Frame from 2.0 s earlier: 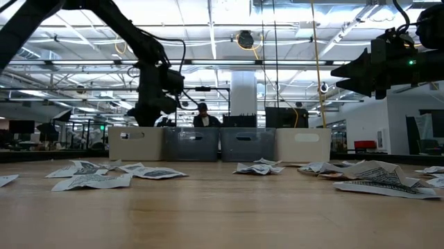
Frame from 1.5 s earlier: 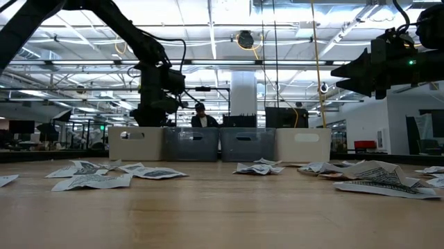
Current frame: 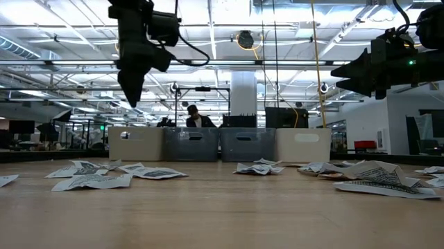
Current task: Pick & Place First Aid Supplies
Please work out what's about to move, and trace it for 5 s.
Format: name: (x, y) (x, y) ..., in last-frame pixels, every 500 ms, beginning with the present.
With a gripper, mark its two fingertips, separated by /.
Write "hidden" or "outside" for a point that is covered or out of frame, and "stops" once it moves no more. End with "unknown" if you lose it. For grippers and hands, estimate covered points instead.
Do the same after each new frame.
robot's left gripper: (133, 108)/(137, 103) (126, 91)/(118, 78) (76, 70)/(27, 44) outside outside outside outside outside outside outside outside

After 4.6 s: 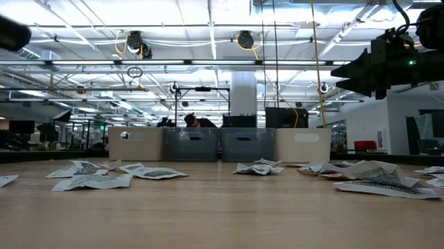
white rectangular packet: hidden hidden (88, 68) (103, 88) (114, 106) (130, 115) hidden hidden hidden hidden hidden
robot's left gripper: outside outside (83, 64)/(83, 64) (121, 96)/(121, 96) (119, 112)/(119, 112) (142, 117)/(142, 117) (148, 134)/(148, 134) (155, 141)/(156, 141) (152, 141)/(162, 140) (143, 123)/(157, 122) (136, 112)/(149, 109)

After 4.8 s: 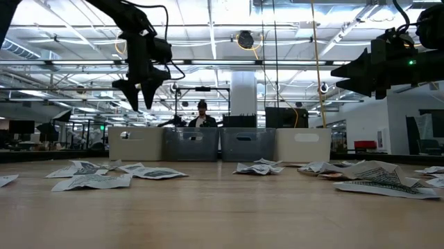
robot's left gripper: (137, 112)/(149, 110) (138, 108)/(151, 106) (116, 103)/(131, 98) (33, 97)/(52, 92) outside outside outside outside outside outside outside

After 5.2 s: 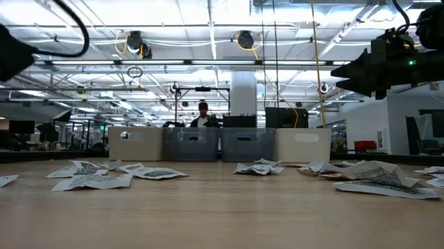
long white bandage packet: hidden hidden (17, 107) (90, 121) (118, 107) (132, 128) hidden hidden hidden hidden hidden
robot's left gripper: outside outside (20, 86)/(20, 86) (92, 108)/(92, 108) (119, 98)/(119, 98) (133, 121)/(133, 121) (131, 133)/(134, 133) (125, 132)/(144, 129) (121, 110)/(141, 105) (115, 106)/(132, 99) (51, 104)/(65, 94)

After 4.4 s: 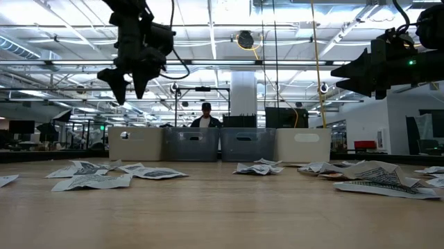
robot's left gripper: (119, 105)/(137, 99) (68, 104)/(83, 95) outside outside outside outside outside outside outside outside outside

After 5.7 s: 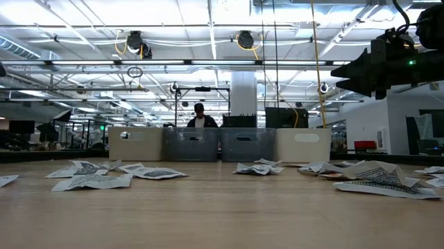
small beige bandage packet: hidden hidden hidden hidden (89, 97) (113, 103) (132, 109) hidden hidden hidden hidden
robot's left gripper: outside outside outside outside (95, 95)/(95, 95) (111, 106)/(111, 106) (137, 109)/(137, 109) (142, 133)/(142, 133) (142, 135)/(149, 134) (137, 115)/(152, 108) (139, 101)/(149, 93)

